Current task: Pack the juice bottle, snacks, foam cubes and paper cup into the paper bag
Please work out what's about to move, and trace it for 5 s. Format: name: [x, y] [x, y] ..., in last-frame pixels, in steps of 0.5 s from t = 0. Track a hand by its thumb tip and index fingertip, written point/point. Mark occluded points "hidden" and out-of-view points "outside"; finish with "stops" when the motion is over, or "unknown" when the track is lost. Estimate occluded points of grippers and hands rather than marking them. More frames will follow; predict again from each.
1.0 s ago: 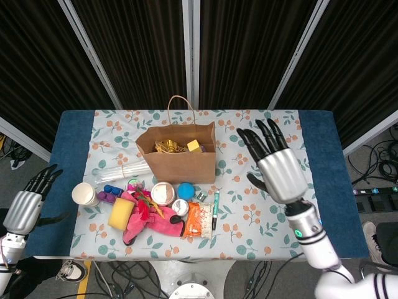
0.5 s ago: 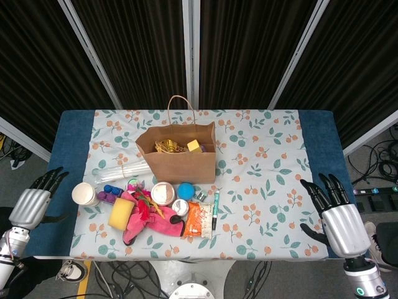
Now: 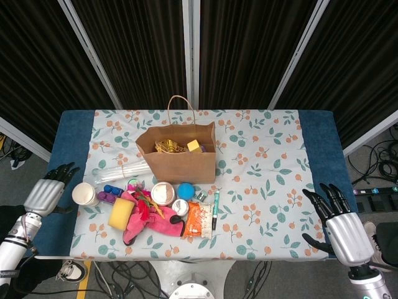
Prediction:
white paper cup: [86, 195] [86, 195] [86, 195] [86, 195] [85, 192] [79, 173] [81, 138] [112, 119] [157, 128] [172, 137] [192, 158]
left robot hand: [73, 210]/[80, 168] [77, 213]/[86, 173] [79, 212]/[90, 178] [82, 209]/[91, 181] [81, 202]/[90, 180] [75, 185]/[83, 160] [78, 152]/[83, 121] [106, 135]/[109, 98] [150, 143]/[161, 110] [156, 141]/[163, 100] [141, 127]/[144, 81]
right robot hand: [303, 235]/[303, 190] [305, 232]/[305, 188] [307, 229]/[307, 185] [306, 226]/[307, 184] [306, 225]/[307, 183] [311, 226]/[312, 186] [322, 231]/[322, 194] [323, 232]/[325, 195] [325, 231]/[327, 195] [327, 228]/[330, 192] [328, 227]/[331, 190]

